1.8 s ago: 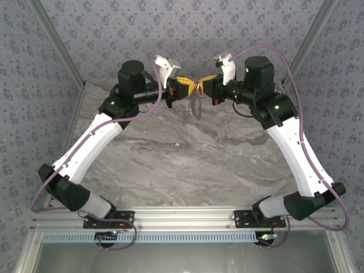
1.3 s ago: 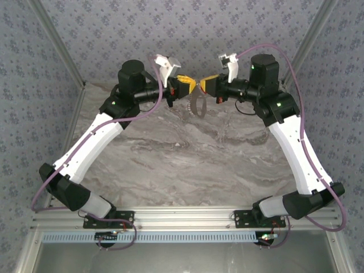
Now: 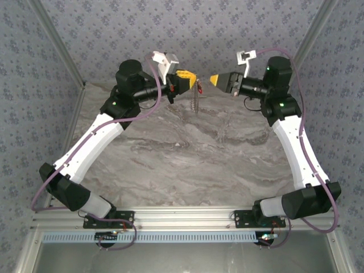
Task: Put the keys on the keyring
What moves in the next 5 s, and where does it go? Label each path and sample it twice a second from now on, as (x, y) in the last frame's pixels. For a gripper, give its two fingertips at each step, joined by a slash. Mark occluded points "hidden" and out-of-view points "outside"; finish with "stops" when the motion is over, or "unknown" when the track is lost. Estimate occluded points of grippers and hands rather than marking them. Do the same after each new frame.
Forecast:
small silver keyring: (197, 80) (200, 77) (200, 74) (200, 73) (200, 72) (201, 71) (201, 71) (201, 75) (200, 79) stops
oval metal key holder plate: (195, 99) (199, 97) (198, 94) (198, 93) (198, 92) (198, 92) (198, 91) (198, 94) (198, 97) (196, 99) (195, 100)
robot's left gripper: (195, 77)/(195, 77) (198, 76)/(198, 76) (198, 72)/(198, 72) (197, 71)/(197, 71) (196, 70)/(196, 70) (196, 70)/(196, 70) (194, 68)/(197, 72) (181, 55)/(188, 64) (188, 67)/(191, 73) (190, 70)/(193, 75) (194, 73)/(196, 76)
robot's right gripper: (211, 79)/(213, 79) (211, 61)/(213, 61) (205, 69)/(206, 69) (201, 71)/(201, 72) (201, 72)/(201, 72) (201, 72)/(201, 72) (204, 72)/(204, 72) (204, 77)/(204, 77) (203, 81)/(203, 81) (200, 80)/(200, 80) (199, 80)/(199, 80)

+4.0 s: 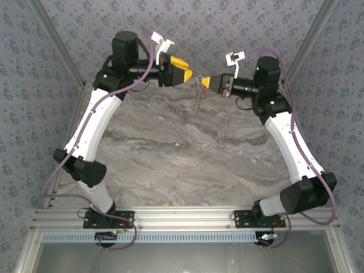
small silver keyring: (200, 79) (198, 79) (197, 79) (197, 79) (196, 79) (195, 76) (192, 70) (189, 64) (188, 61) stops
oval metal key holder plate: (198, 97) (196, 99) (195, 100) (195, 99) (195, 98) (195, 95) (193, 90) (190, 85) (189, 84) (185, 83) (180, 83)
key with red tag: (204, 91) (202, 91) (200, 91) (200, 89) (200, 87) (198, 83) (195, 77) (192, 71) (192, 68) (191, 69) (188, 71)
robot's left gripper: (188, 67)/(191, 73) (191, 70)/(193, 75) (194, 73)/(196, 76) (197, 76)/(197, 77) (198, 74)/(198, 74) (193, 73)/(193, 73) (188, 61)/(188, 61) (187, 58)/(187, 58) stops
robot's right gripper: (203, 81)/(203, 81) (200, 80)/(200, 80) (199, 80)/(199, 80) (199, 80)/(199, 80) (208, 73)/(210, 73) (207, 70)/(208, 70) (196, 71)/(197, 72) (192, 69)/(194, 70) (191, 69)/(193, 70) (190, 71)/(191, 71) (190, 73)/(191, 73)

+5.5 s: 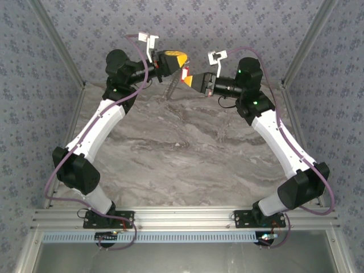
small silver keyring: (187, 60) (186, 60) (186, 59) (185, 57) (186, 57) (187, 57) (187, 57) (189, 61) (191, 68) (190, 79) (189, 89)
oval metal key holder plate: (174, 83) (176, 83) (179, 81) (184, 80) (187, 78) (184, 79) (181, 79) (185, 82) (189, 89) (188, 99) (187, 109)
key with red tag: (185, 73) (187, 71) (189, 70) (190, 68) (191, 68) (191, 68) (187, 69) (189, 73) (192, 79) (193, 89) (194, 98)
robot's left gripper: (186, 56)/(186, 56) (185, 55)/(185, 55) (184, 53)/(184, 53) (184, 52)/(184, 52) (185, 53)/(185, 53) (186, 53)/(186, 53) (186, 53)/(186, 53) (185, 55)/(187, 57) (172, 62)/(178, 69) (173, 76)/(179, 85) (178, 83)/(180, 88)
robot's right gripper: (185, 80)/(185, 80) (205, 71)/(207, 72) (203, 49)/(204, 50) (190, 51)/(190, 52) (189, 52)/(189, 53) (187, 57)/(188, 57) (187, 58)/(188, 58) (190, 61)/(190, 61) (196, 72)/(197, 72) (195, 91)/(195, 91) (192, 95)/(192, 95)

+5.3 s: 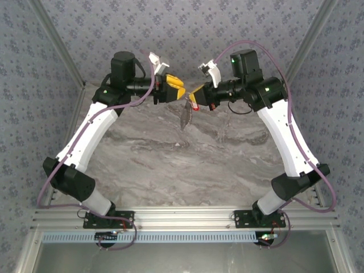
small silver keyring: (189, 96) (189, 96) (189, 96) (189, 95) (189, 93) (191, 88) (192, 79) (192, 75) (192, 72) (192, 71) (192, 69)
oval metal key holder plate: (186, 114) (186, 114) (186, 115) (186, 115) (187, 113) (191, 107) (191, 99) (190, 95) (192, 93) (192, 92) (192, 90)
key with red tag: (194, 104) (194, 104) (194, 104) (194, 105) (193, 103) (195, 97) (196, 89) (194, 85) (194, 83) (195, 83) (195, 79)
robot's left gripper: (183, 85)/(185, 91) (186, 89)/(187, 95) (189, 93)/(189, 96) (189, 95)/(189, 95) (189, 94)/(189, 94) (191, 84)/(191, 84) (192, 76)/(192, 76) (191, 70)/(191, 70) (191, 68)/(191, 68) (191, 68)/(191, 68) (191, 65)/(191, 65)
robot's right gripper: (191, 97)/(191, 97) (190, 98)/(190, 97) (190, 98)/(190, 97) (190, 97)/(190, 97) (190, 97)/(190, 96) (193, 87)/(195, 85) (198, 79)/(202, 77) (198, 72)/(200, 72) (194, 74)/(194, 74) (202, 75)/(204, 75) (201, 63)/(202, 63)

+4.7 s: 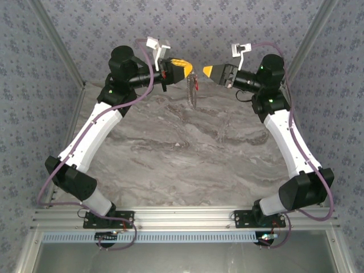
small silver keyring: (192, 71) (192, 68) (192, 66) (191, 65) (195, 71) (200, 79) (201, 79) (202, 77) (197, 83) (194, 84) (192, 82)
oval metal key holder plate: (192, 92) (192, 89) (191, 89) (189, 88) (193, 89) (195, 96) (196, 95) (197, 92) (197, 99) (195, 102) (189, 102)
key with red tag: (196, 83) (195, 77) (196, 77) (194, 78) (198, 81) (202, 88) (204, 89) (205, 87) (202, 94) (198, 94) (195, 92)
robot's left gripper: (191, 67)/(191, 67) (191, 64)/(191, 64) (191, 62)/(191, 62) (189, 61)/(189, 61) (178, 57)/(185, 65) (163, 68)/(179, 73) (160, 76)/(176, 82) (169, 71)/(179, 79) (181, 77)/(184, 82) (186, 77)/(188, 80) (188, 79)/(189, 83)
robot's right gripper: (204, 69)/(206, 70) (198, 63)/(199, 63) (196, 63)/(195, 63) (192, 65)/(192, 65) (197, 70)/(197, 70) (203, 78)/(203, 78) (206, 75)/(206, 74) (204, 76)/(204, 76) (199, 86)/(199, 86) (196, 84)/(196, 84) (193, 81)/(194, 81)

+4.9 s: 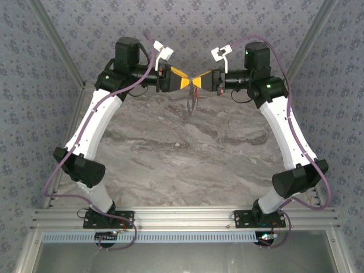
small silver keyring: (192, 82) (191, 81) (191, 80) (193, 77) (195, 72) (194, 71) (194, 70) (194, 69) stops
oval metal key holder plate: (192, 101) (187, 100) (187, 100) (189, 98) (192, 94) (193, 93) (192, 91) stops
key with red tag: (196, 92) (194, 92) (194, 91) (195, 87) (196, 83) (197, 81) stops
robot's left gripper: (187, 78)/(189, 82) (189, 80)/(191, 83) (190, 82)/(190, 82) (191, 75)/(191, 75) (193, 72)/(193, 72) (193, 72)/(193, 72) (193, 70)/(193, 70) (193, 69)/(193, 69) stops
robot's right gripper: (194, 82)/(194, 81) (192, 81)/(192, 81) (192, 81)/(192, 81) (206, 73)/(207, 73) (202, 68)/(202, 69) (199, 73)/(199, 73) stops

